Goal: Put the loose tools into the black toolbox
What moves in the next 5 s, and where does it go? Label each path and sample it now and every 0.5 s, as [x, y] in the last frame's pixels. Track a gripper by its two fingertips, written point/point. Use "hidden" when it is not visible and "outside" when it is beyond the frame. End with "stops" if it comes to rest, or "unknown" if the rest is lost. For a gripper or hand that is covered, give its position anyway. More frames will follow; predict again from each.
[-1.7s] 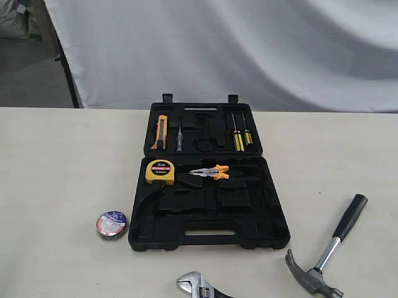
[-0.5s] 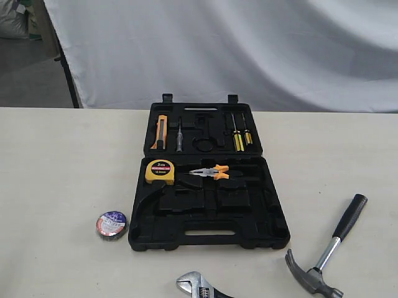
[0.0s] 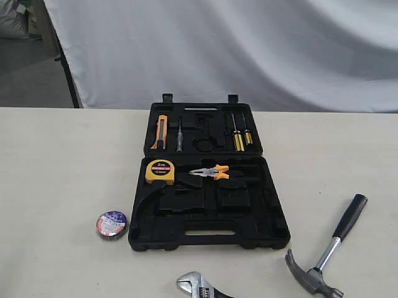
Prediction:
roll of electrical tape: [111, 225] [111, 225] [111, 225] [111, 225] [111, 225] [111, 225] [111, 226] [111, 228] [118, 208] [149, 153] [216, 129]
robot's right gripper: outside outside [311, 220]/[311, 220] [224, 249]/[224, 249] [147, 244]/[171, 227] [70, 243]/[104, 209] [52, 264]/[83, 218] [62, 277]/[90, 230] [69, 267]/[87, 235] [105, 168]/[126, 144] [171, 137]/[195, 127]

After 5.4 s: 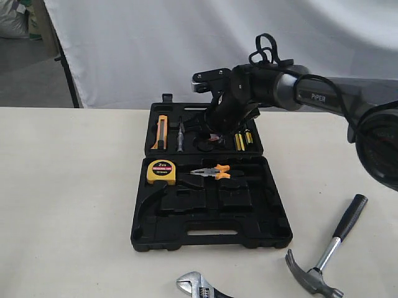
roll of electrical tape: [212, 135] [210, 138] [208, 141] stops
robot's right gripper: [165, 137]/[187, 128] [161, 140]/[183, 131] [162, 143]/[184, 135] [155, 145]/[188, 134] [171, 110]/[181, 109] [174, 140]/[174, 140] [172, 109]/[172, 109] [184, 110]/[184, 110] [200, 149]/[200, 149] [185, 218]/[185, 218] [213, 256]/[213, 256]

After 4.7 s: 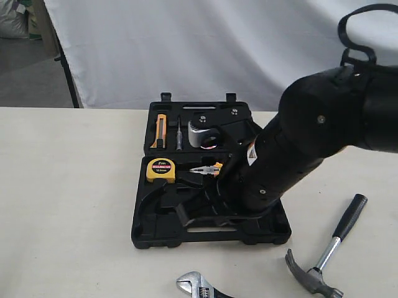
adjustable wrench: [213, 294] [213, 294] [213, 294] [213, 294] hidden hidden [210, 259] [205, 241] [196, 218] [183, 206] [183, 206]
robot's right gripper: [194, 223]/[194, 223] [200, 266]/[200, 266] [170, 285]/[170, 285] outside/[189, 269] outside/[198, 292] outside [144, 285]/[171, 255] [150, 234]/[169, 206] [137, 245]/[149, 216] [121, 237]/[129, 207] [121, 237]/[129, 207]

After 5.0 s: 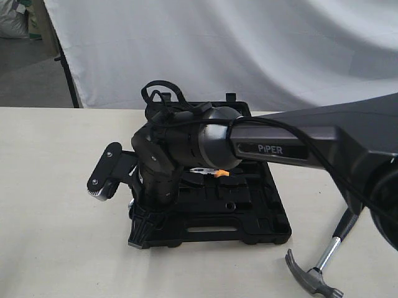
adjustable wrench: [183, 206] [196, 195] [208, 184] [221, 174] [219, 179] [218, 184] [216, 188] stops
robot's right gripper: [121, 237]/[129, 207] [150, 210]/[157, 182] [161, 174]/[169, 150] [165, 192]/[171, 168] [160, 200]/[168, 175] [161, 200]/[169, 176] [154, 191]/[167, 159] [189, 161]/[189, 160] [184, 199]/[184, 199] [181, 174]/[181, 173] [186, 160]/[186, 160]

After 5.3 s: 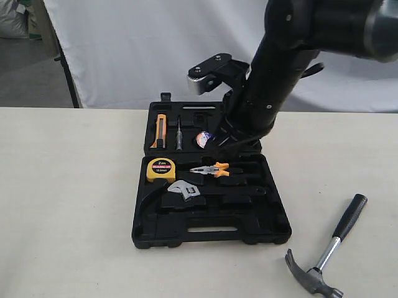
claw hammer: [330, 250] [330, 250] [331, 251] [332, 253] [320, 269] [300, 294] [255, 291] [241, 284] [228, 234] [219, 217] [212, 211]
robot's right gripper: [199, 157]/[199, 157] [271, 235]/[272, 233] [313, 267]/[308, 218] [319, 271]/[302, 227] [306, 275]/[302, 264] outside outside/[187, 297] outside/[180, 289] [174, 252]/[173, 239] [149, 210]/[149, 200] [152, 218]/[151, 208]

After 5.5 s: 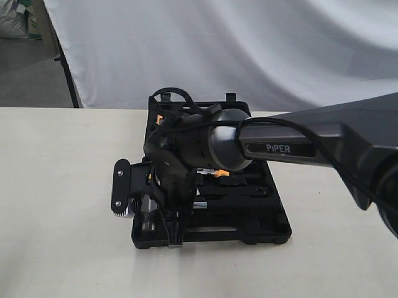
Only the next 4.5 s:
robot's right gripper: [149, 219]/[147, 209] [150, 228]/[146, 197] [146, 192]/[147, 186] [178, 215]/[178, 215] [138, 182]/[138, 182] [132, 218]/[132, 218] [127, 205]/[127, 205] [122, 154]/[122, 154] [156, 173]/[156, 173] [207, 191]/[207, 191]

